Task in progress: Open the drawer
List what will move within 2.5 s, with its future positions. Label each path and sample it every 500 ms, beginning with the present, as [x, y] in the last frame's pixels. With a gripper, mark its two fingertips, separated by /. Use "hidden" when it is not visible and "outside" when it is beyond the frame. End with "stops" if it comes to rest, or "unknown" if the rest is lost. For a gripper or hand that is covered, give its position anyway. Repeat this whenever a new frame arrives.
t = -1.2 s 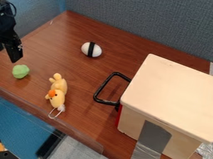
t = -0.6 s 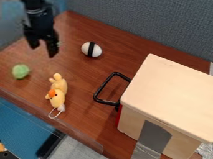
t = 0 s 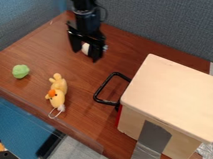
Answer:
wooden drawer with red front and black handle: [151, 108] [151, 108] [149, 107] [134, 98] [110, 85] [109, 84]
black robot gripper: [76, 52]/[95, 62] [93, 71]/[111, 81] [95, 86]/[105, 92] [85, 84]/[91, 88] [66, 72]/[72, 75] [61, 58]/[73, 65]

